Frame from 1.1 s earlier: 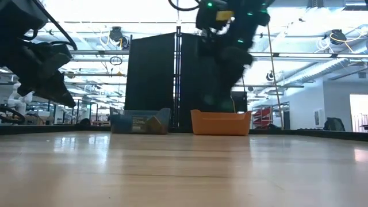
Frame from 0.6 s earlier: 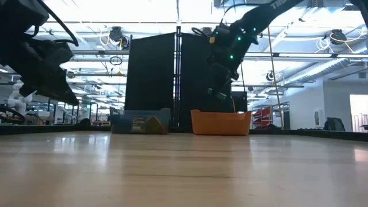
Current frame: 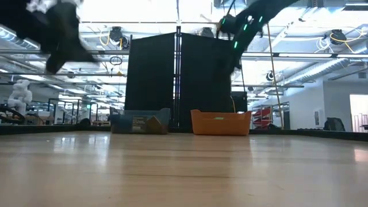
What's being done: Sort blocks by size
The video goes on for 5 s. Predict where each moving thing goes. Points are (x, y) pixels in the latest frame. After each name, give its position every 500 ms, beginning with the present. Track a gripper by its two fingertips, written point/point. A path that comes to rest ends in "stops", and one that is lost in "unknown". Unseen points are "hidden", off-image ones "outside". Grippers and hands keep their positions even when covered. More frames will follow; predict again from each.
robot's left gripper: (94, 73)/(94, 73) outside outside outside (79, 31)/(79, 31) (87, 46)/(87, 46) (84, 48)/(84, 48) stops
robot's right gripper: (213, 86)/(219, 88) outside outside outside outside/(295, 14) (327, 17)/(297, 39) (328, 35)/(298, 56) stops

